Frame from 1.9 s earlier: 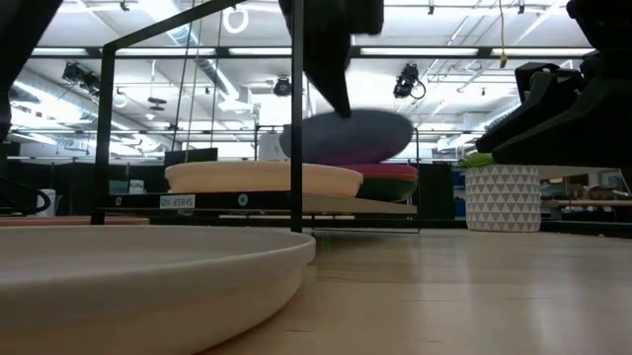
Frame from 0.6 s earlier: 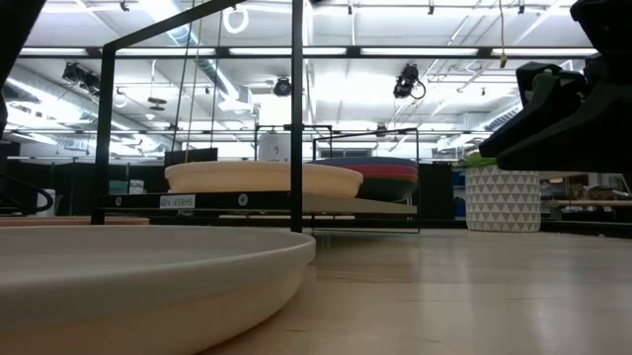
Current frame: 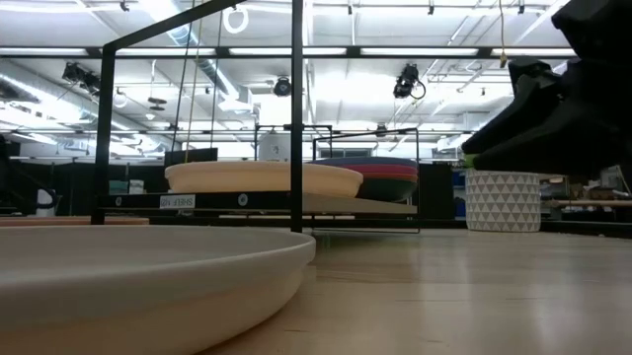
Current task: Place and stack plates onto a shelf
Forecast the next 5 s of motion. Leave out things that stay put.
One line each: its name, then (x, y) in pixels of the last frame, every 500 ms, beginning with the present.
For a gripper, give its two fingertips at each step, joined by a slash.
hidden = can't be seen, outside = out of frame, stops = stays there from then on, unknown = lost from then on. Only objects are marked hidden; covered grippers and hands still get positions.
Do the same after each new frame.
beige plate: (109, 284) (109, 284) (109, 265) (109, 245) (271, 52) (337, 15) (332, 54) (301, 112) (275, 158) stops
robot's left gripper: outside outside outside outside outside outside (377, 5)/(379, 3) (348, 109)/(349, 108) (352, 99)/(371, 87) outside outside
robot's right gripper: (472, 166)/(462, 153) (431, 138)/(426, 125) (415, 140)/(408, 128) (413, 142)/(406, 131) (415, 147)/(408, 137) (446, 171)/(440, 158) (510, 155)/(497, 144) (557, 147)/(535, 138) (547, 145)/(527, 136) (525, 144)/(509, 133) (458, 90)/(450, 85)

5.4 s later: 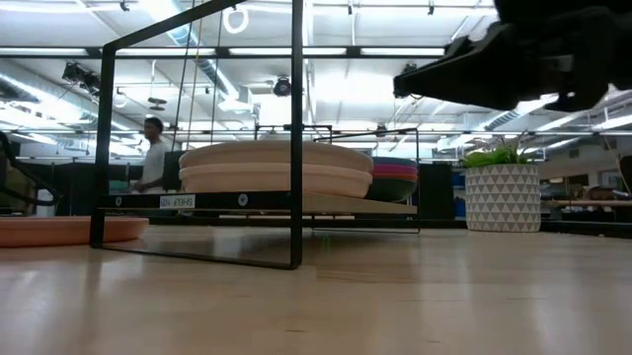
sage green plate: hidden hidden hidden hidden hidden (312, 8) (303, 84) (270, 139) (274, 151) stops
robot's left gripper: outside outside outside outside outside outside (350, 35)/(351, 33) (305, 118)/(312, 113) (318, 40)/(331, 27) outside (136, 23)/(145, 17)
robot's right gripper: (401, 87)/(394, 86) (381, 100)/(371, 98) (377, 101)/(367, 99) (388, 107)/(375, 106) (409, 142)/(395, 140) (458, 195)/(443, 191) (527, 196)/(507, 190) (535, 190)/(514, 185) (514, 176)/(495, 170) (492, 140)/(476, 133) (482, 143)/(466, 136)

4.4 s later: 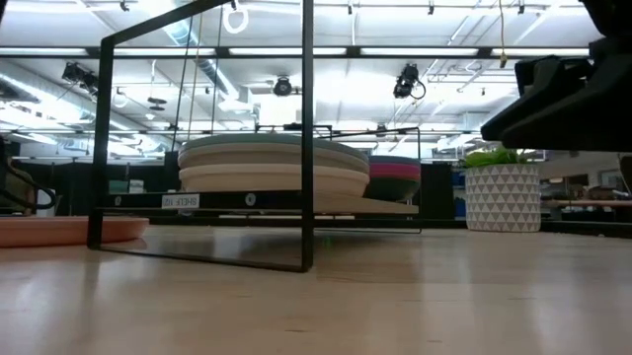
terracotta plate: (54, 231) (54, 231) (54, 231) (54, 230) (51, 229) (35, 173) (116, 50) (216, 55) (275, 90) (275, 127) (275, 152)
robot's left gripper: outside (159, 12)/(169, 4) (2, 65)/(4, 58) outside outside outside outside outside (317, 41)/(318, 39) (290, 71)/(298, 57) (280, 40)/(286, 20)
robot's right gripper: (497, 144)/(481, 138) (483, 142)/(466, 136) (488, 143)/(470, 138) (489, 144)/(471, 139) (491, 147)/(472, 143) (491, 148)/(473, 143) (492, 146)/(473, 142) (493, 146)/(473, 141) (494, 151)/(474, 146) (492, 151)/(472, 147) (498, 155)/(478, 149)

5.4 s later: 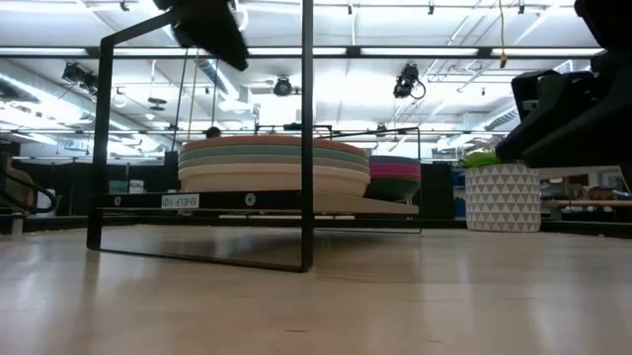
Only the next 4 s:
robot's left gripper: (250, 65)/(251, 53) (230, 64)/(221, 56) (206, 56)/(196, 48) (182, 84)/(172, 77) (171, 108)/(160, 103) (170, 110)/(161, 97) stops
robot's right gripper: (520, 163)/(497, 157) (521, 103)/(506, 107) (496, 62)/(488, 69) (501, 76)/(498, 80) (498, 65)/(496, 69) (501, 60)/(498, 65) stops

